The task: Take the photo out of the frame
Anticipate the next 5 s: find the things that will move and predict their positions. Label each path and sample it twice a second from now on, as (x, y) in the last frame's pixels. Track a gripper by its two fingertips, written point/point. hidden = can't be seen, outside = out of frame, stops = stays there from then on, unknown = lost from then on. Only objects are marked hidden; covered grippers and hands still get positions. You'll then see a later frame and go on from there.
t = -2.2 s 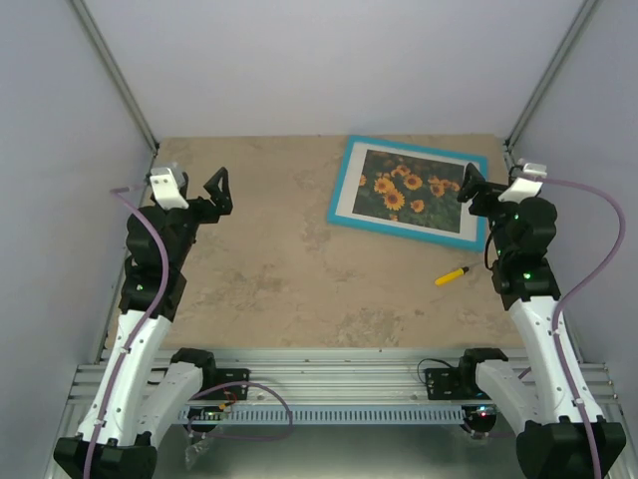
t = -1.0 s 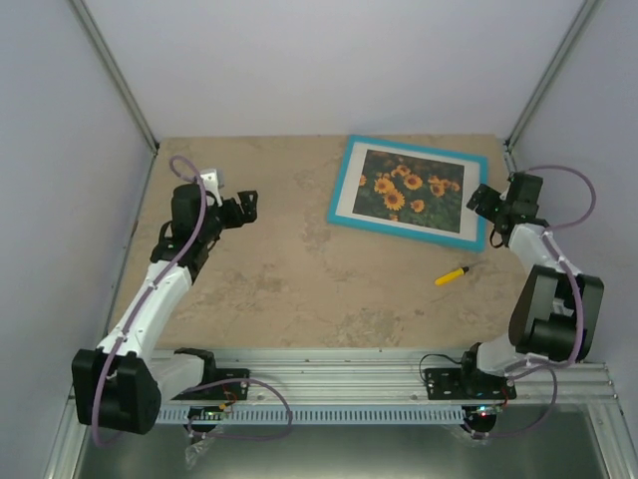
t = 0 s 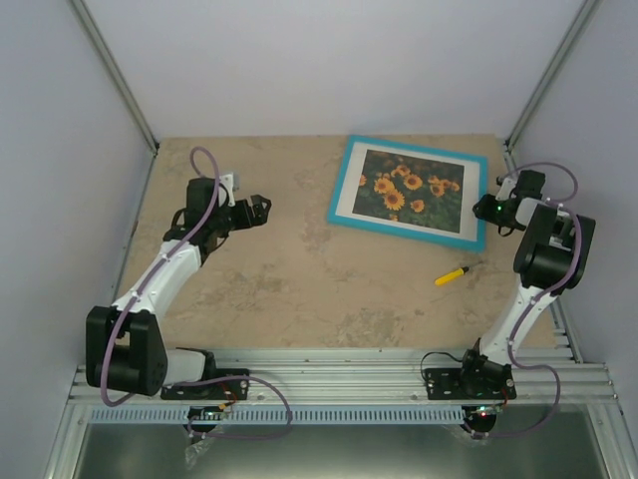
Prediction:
blue picture frame with sunflower photo: (412, 191) (392, 195) (371, 204) (350, 213) (333, 221) (333, 221) (330, 221) (326, 221) (325, 221) (328, 220) (332, 217)
robot's left gripper: (239, 208)/(269, 203) (241, 215)/(271, 208) (243, 234)/(272, 223) (244, 251)/(271, 242) (251, 254)/(267, 250) (256, 253)/(263, 251) (252, 254)/(259, 253) (247, 251)/(255, 249) (246, 250)/(254, 248) (248, 250)/(255, 248) (250, 243)/(260, 240)
robot's right gripper: (475, 208)/(485, 212) (459, 206)/(466, 208) (419, 213)/(426, 215) (404, 220)/(411, 221) (401, 224)/(412, 226) (387, 221)/(412, 222) (342, 248)/(369, 229) (315, 289)/(333, 256) (315, 284)/(328, 254) (313, 266)/(320, 248) (318, 255)/(319, 248)

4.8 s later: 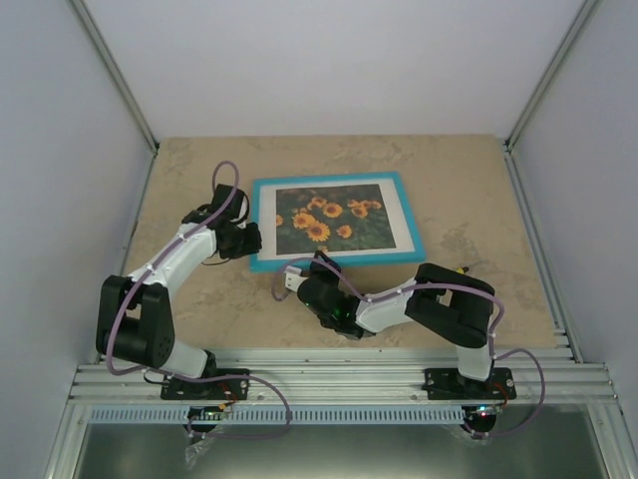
blue picture frame with sunflower photo: (331, 220) (334, 210) (335, 190) (332, 169) (327, 174) (327, 214) (327, 251) (322, 258) (324, 265) stops
robot's left gripper: (251, 248)/(258, 246) (231, 215)/(255, 201) (199, 194)/(228, 175) (195, 192)/(225, 174) (208, 198)/(237, 181) (222, 213)/(251, 199) (233, 242)/(263, 227) (242, 261)/(270, 248) (250, 267)/(276, 254) (239, 249)/(269, 238) (217, 226)/(251, 216)
robot's right gripper: (317, 259)/(318, 252) (318, 241)/(319, 235) (323, 204)/(327, 197) (330, 171)/(338, 164) (353, 150)/(361, 148) (368, 179)/(373, 181) (372, 216)/(376, 220) (369, 225)/(372, 228) (371, 236)/(384, 242) (389, 221)/(416, 229) (435, 243)/(468, 258)

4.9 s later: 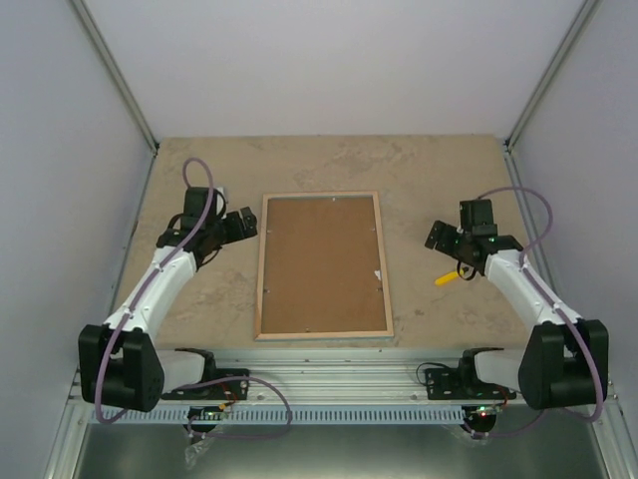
yellow screwdriver: (457, 273) (457, 273) (456, 273) (448, 258) (415, 241) (363, 243) (321, 251) (315, 254) (311, 251) (309, 243) (309, 242)
robot's left gripper: (221, 228)/(254, 219) (216, 226)/(249, 215) (222, 226)/(254, 216) (236, 225)/(264, 215) (270, 226)/(293, 215) (290, 228)/(309, 216) (302, 230)/(312, 220) (305, 231)/(305, 230) (298, 227)/(298, 227) (292, 222)/(292, 222) (292, 225)/(292, 224)
robot's right gripper: (431, 235)/(464, 250) (442, 270)/(464, 282) (445, 274)/(458, 283) (448, 272)/(453, 275) (412, 244)/(417, 245) (351, 246)/(356, 245) (319, 259)/(323, 255) (313, 263)/(317, 259) (310, 258)/(321, 246) (308, 255)/(321, 236) (304, 250)/(313, 238)

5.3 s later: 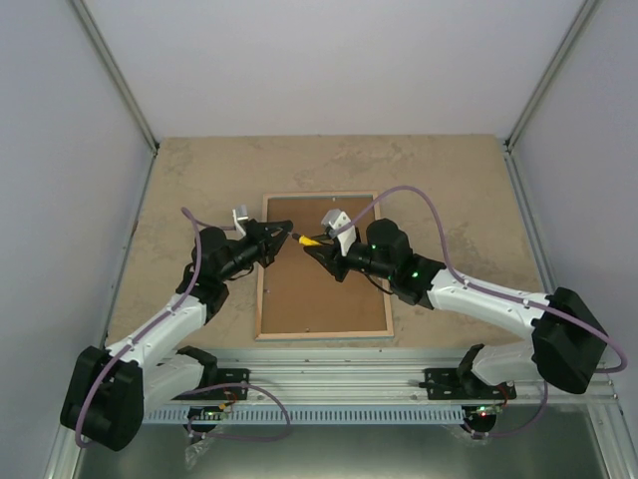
blue picture frame with sunflower photo: (322, 265) (322, 265) (322, 265) (322, 265) (322, 265) (322, 265) (327, 265) (336, 264) stops
yellow screwdriver: (309, 242) (313, 240) (318, 238) (322, 240) (324, 248) (325, 257) (324, 267) (316, 280) (305, 285) stops
robot's left gripper: (292, 224)/(292, 223) (290, 231)/(291, 223) (265, 222)/(287, 206) (228, 219)/(263, 207) (235, 242)/(270, 234) (249, 265)/(275, 259) (263, 266)/(276, 263) (275, 266)/(280, 264) stops
robot's right gripper: (305, 248)/(310, 240) (309, 246)/(313, 241) (321, 241)/(325, 236) (325, 247)/(329, 242) (327, 254)/(331, 249) (329, 264)/(332, 259) (327, 270)/(330, 265) (318, 285)/(320, 280) (306, 288)/(308, 283) stops

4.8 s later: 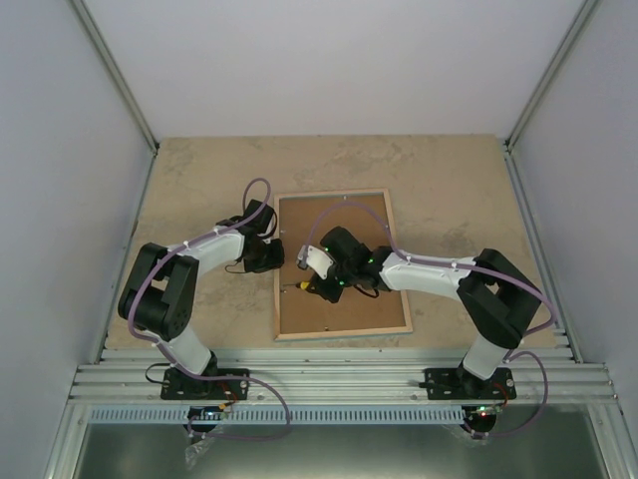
yellow screwdriver: (304, 285) (301, 288) (302, 291) (303, 293) (307, 292) (310, 285) (318, 260) (315, 250) (310, 248) (305, 245) (303, 245)
robot's right gripper: (308, 290)/(310, 285) (305, 292)/(307, 287) (306, 296)/(308, 291) (308, 296)/(310, 291) (311, 296)/(313, 290) (313, 292)/(315, 286) (320, 263)/(323, 259) (317, 256)/(321, 252) (308, 249)/(312, 245) stops

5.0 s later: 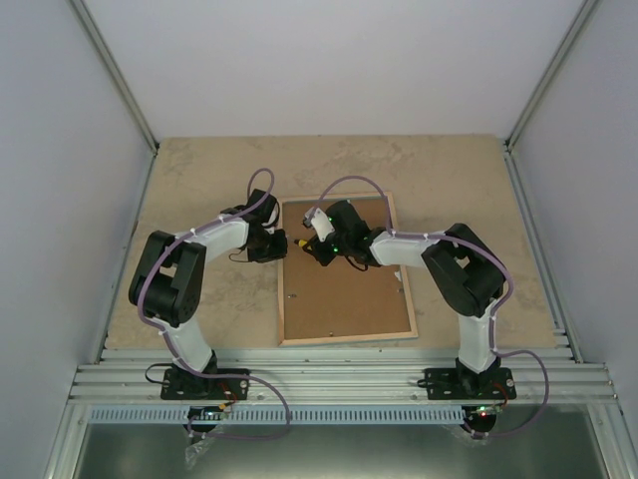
yellow screwdriver: (303, 244) (303, 243) (303, 242) (303, 242) (303, 241) (306, 235) (314, 229) (313, 229) (313, 235) (312, 240) (312, 243)
robot's right gripper: (305, 247)/(308, 244) (305, 247)/(309, 243) (305, 244)/(309, 241) (305, 242)/(309, 239) (304, 244)/(308, 242) (302, 235)/(307, 233) (312, 224)/(316, 222) (311, 231)/(315, 228) (310, 237)/(314, 234) (310, 237)/(314, 234) (310, 243)/(314, 240)

